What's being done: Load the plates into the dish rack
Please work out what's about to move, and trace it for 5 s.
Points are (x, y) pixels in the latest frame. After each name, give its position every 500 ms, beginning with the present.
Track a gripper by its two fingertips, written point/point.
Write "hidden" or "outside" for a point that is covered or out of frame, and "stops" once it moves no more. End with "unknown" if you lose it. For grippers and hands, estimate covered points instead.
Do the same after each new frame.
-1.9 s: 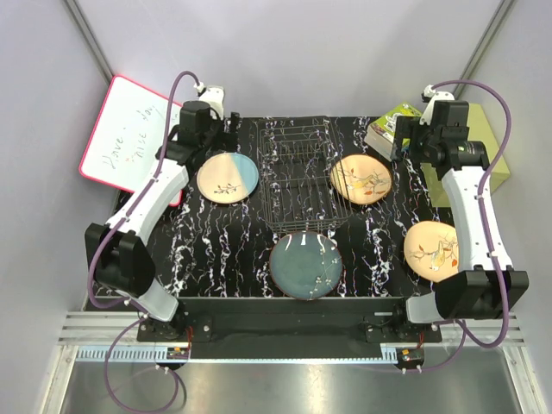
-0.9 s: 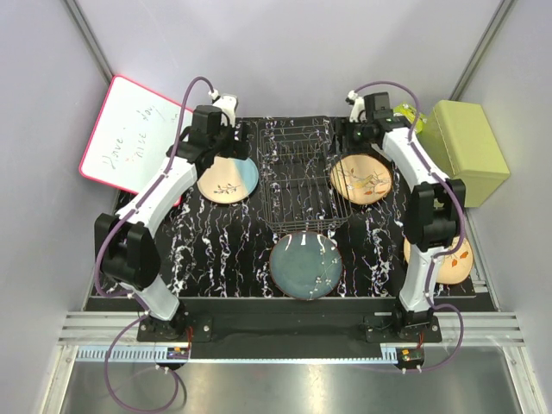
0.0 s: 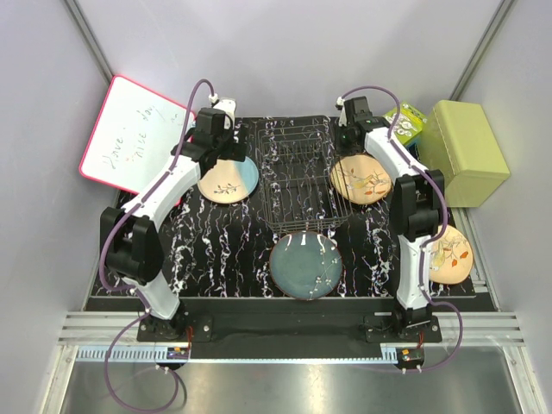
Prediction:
wire dish rack: (301, 174) (298, 164) (294, 153) stops
dark teal plate: (305, 266) (305, 266) (305, 266) (305, 266) (305, 266) (305, 266) (305, 265) (307, 263) (303, 257) (301, 252) (299, 252)
robot's left gripper: (212, 145)/(240, 150) (211, 145)/(239, 150) (211, 145)/(239, 150) (209, 149)/(237, 154) (223, 196)/(247, 198) (240, 249)/(261, 246) (264, 258)/(277, 255) (279, 260)/(279, 260) (275, 256)/(275, 256) stops
robot's right gripper: (336, 156)/(336, 156) (334, 146)/(334, 146) (330, 132)/(330, 132) (325, 138)/(344, 139) (348, 164)/(363, 169) (331, 234)/(343, 246) (328, 247)/(341, 262) (329, 249)/(342, 263) (329, 254)/(344, 268) (318, 246)/(327, 256) (314, 249)/(319, 255)

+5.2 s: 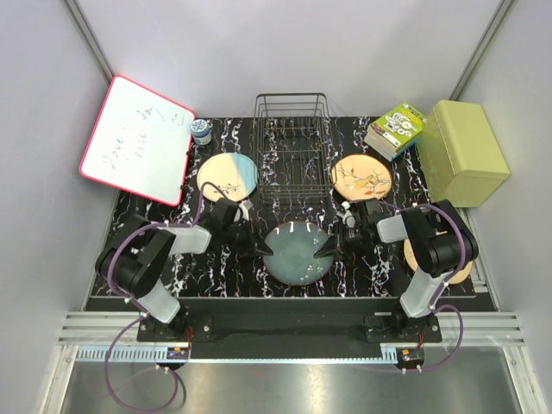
dark teal plate: (298, 253) (296, 235) (313, 153) (329, 97) hidden hidden hidden hidden hidden (316, 122) (316, 122)
cream and light blue plate: (228, 178) (228, 178) (228, 178) (228, 178) (228, 178) (228, 178) (228, 178) (228, 178) (228, 178) (228, 178) (221, 201)
robot's left gripper: (273, 254)/(273, 254) (266, 242)/(285, 247) (205, 159)/(236, 174) (194, 173)/(225, 184) (191, 176)/(222, 185) (188, 179)/(219, 186) (187, 181)/(218, 187) (186, 185)/(215, 191) (217, 184)/(217, 184) (221, 198)/(221, 198) (216, 221)/(216, 221)
robot's right gripper: (314, 256)/(314, 257) (315, 247)/(315, 247) (334, 164)/(334, 164) (349, 101)/(350, 101) (332, 104)/(333, 103) (326, 113)/(326, 113) (320, 123)/(324, 123) (320, 119)/(334, 117) (322, 133)/(344, 126) (321, 158)/(342, 150) (321, 169)/(342, 161)

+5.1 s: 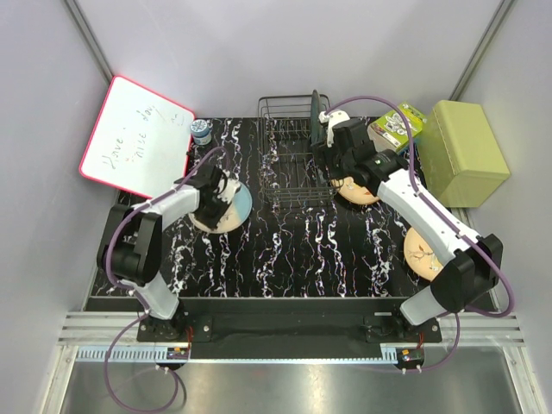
cream and light blue plate: (220, 205) (215, 228) (211, 239) (211, 239) (211, 239) (218, 241) (234, 245) (247, 250) (254, 257) (261, 249) (266, 195)
robot's left gripper: (214, 229)/(214, 229) (206, 257)/(206, 257) (180, 209)/(203, 222) (162, 229)/(183, 226) (174, 229)/(189, 223) (185, 231)/(197, 228) (204, 232)/(216, 232) (221, 246)/(233, 244) (224, 247)/(236, 246) (232, 251)/(243, 249) (189, 166)/(216, 178)
robot's right gripper: (320, 171)/(341, 164) (319, 178)/(340, 170) (309, 194)/(330, 188) (295, 215)/(313, 213) (292, 224)/(308, 225) (288, 223)/(303, 226) (284, 247)/(298, 255) (272, 244)/(285, 253) (264, 251)/(274, 258) (266, 260)/(267, 260) (272, 205)/(274, 204)

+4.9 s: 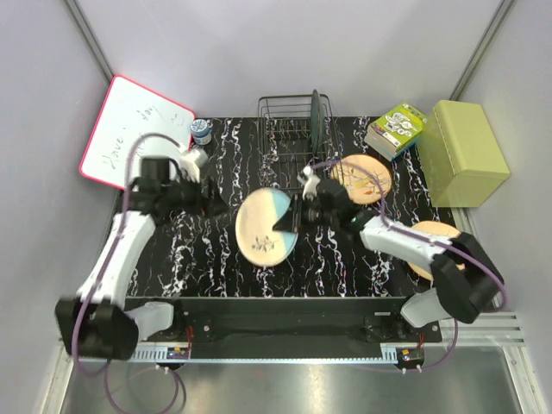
cream and light blue plate: (267, 227) (266, 118) hidden hidden hidden hidden (306, 124) stops
robot's left gripper: (212, 204)/(231, 209) (161, 159)/(195, 164) (153, 164)/(187, 166) (156, 169)/(189, 171) (159, 172)/(192, 173) (162, 172)/(194, 173) (157, 172)/(189, 170) (179, 166)/(208, 169) (177, 161)/(205, 165) (179, 162)/(207, 167) (182, 165)/(209, 170)
robot's right gripper: (273, 228)/(275, 228) (274, 111)/(277, 110) (293, 101)/(296, 101) (301, 112)/(304, 111) (301, 121)/(303, 120) (299, 120)/(312, 118) (351, 101)/(376, 101) (364, 167)/(382, 172) (372, 170)/(389, 177) (377, 176)/(395, 182) (377, 180)/(377, 180)

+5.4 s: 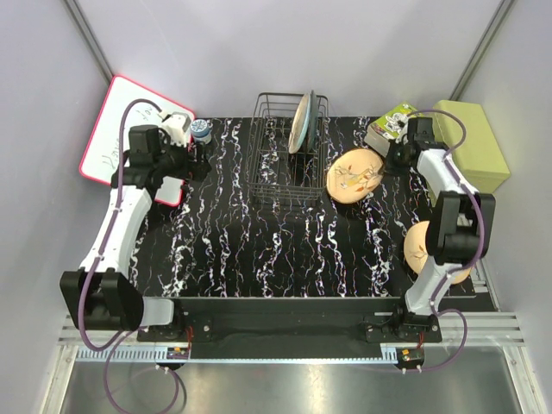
peach plate with bird pattern: (354, 175) (375, 165) (343, 153) (325, 130) (326, 99) (320, 93) (314, 97) (276, 113) hidden (292, 105) (292, 109)
robot's left gripper: (183, 161)/(210, 167) (212, 162)/(233, 165) (233, 163)/(247, 159) (245, 140)/(260, 139) (227, 160)/(227, 160) (247, 170)/(247, 170) (259, 170)/(261, 170) (210, 160)/(226, 156) (207, 173)/(224, 169) (204, 180)/(221, 176) (203, 180)/(220, 176)
robot's right gripper: (382, 173)/(382, 173) (408, 156)/(408, 156) (379, 148)/(379, 148) (353, 127)/(353, 127) (356, 80)/(356, 80) (348, 85)/(348, 85) (341, 82)/(341, 82) (291, 90)/(291, 90) (298, 83)/(298, 83) (299, 86)/(299, 86) (297, 94)/(297, 94)

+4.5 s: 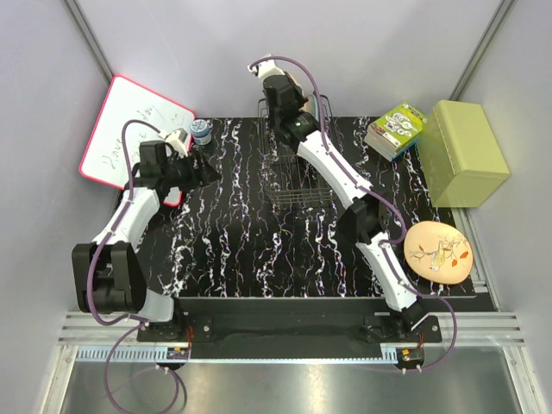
peach plate with bird pattern: (292, 105) (292, 109) (293, 109) (293, 114) (295, 122) (294, 126) stops
robot's left gripper: (204, 180)/(221, 176) (203, 181)/(220, 176) (204, 181)/(221, 177) (204, 181)/(221, 177) (200, 185)/(217, 180) (192, 184)/(213, 179) (256, 175)/(275, 190) (349, 221)/(368, 231) (378, 231)/(397, 240) (387, 241)/(405, 250) (400, 246)/(409, 250)
robot's right gripper: (298, 88)/(298, 88) (297, 94)/(297, 94) (301, 92)/(301, 92) (299, 100)/(299, 100) (293, 113)/(303, 107) (298, 108)/(312, 97) (366, 130)/(401, 113) (420, 150)/(462, 145) (428, 164)/(471, 161) (422, 168)/(463, 165) (419, 177)/(459, 174)

